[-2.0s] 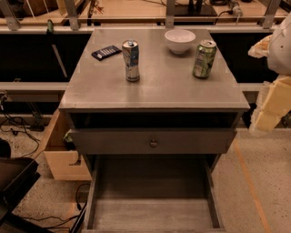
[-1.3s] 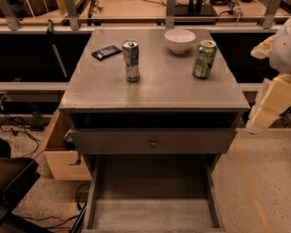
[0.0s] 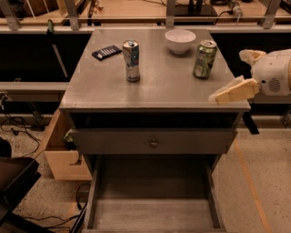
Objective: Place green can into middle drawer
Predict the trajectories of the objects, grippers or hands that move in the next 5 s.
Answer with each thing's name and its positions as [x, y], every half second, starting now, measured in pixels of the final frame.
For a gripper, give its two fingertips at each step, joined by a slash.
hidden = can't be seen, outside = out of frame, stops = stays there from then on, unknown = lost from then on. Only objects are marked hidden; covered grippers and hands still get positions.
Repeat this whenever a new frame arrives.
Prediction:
green can: [205, 59] [205, 59] [205, 59] [205, 59] [205, 59] [205, 59] [205, 59] [204, 59] [201, 60] [199, 59] [201, 54]
robot gripper: [211, 99]/[241, 54] [208, 92]/[243, 47] [206, 89]/[242, 46] [207, 80]/[241, 42] [206, 73]/[239, 41] [198, 73]/[229, 46] [194, 72]/[221, 49] [190, 65]/[207, 49] [189, 62]/[200, 51] [189, 59]/[198, 50] [189, 55]/[200, 45]

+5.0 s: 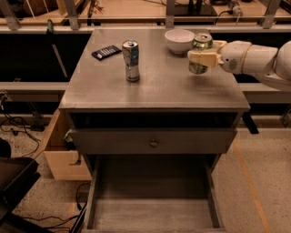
green can: [201, 54] [191, 65] [187, 89] [184, 113] [179, 128] [174, 142] [167, 167] [162, 177] [150, 181] [134, 183] [118, 184]
robot gripper: [189, 55]/[200, 45] [179, 69]/[189, 54] [175, 94]/[185, 76] [172, 119]/[182, 100] [167, 133]/[177, 115] [162, 148]/[173, 130] [156, 173]/[166, 155] [151, 184]/[161, 165] [140, 189]/[149, 171] [125, 190]/[132, 173] [110, 192]/[115, 176]

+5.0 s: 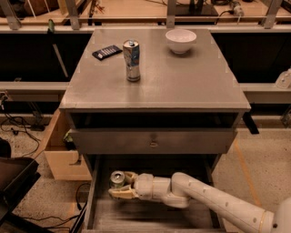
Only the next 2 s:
green can: [118, 184] [118, 194] [119, 199] stops
robot gripper: [110, 192]/[115, 176] [111, 201]/[117, 184] [112, 206]/[117, 189] stops

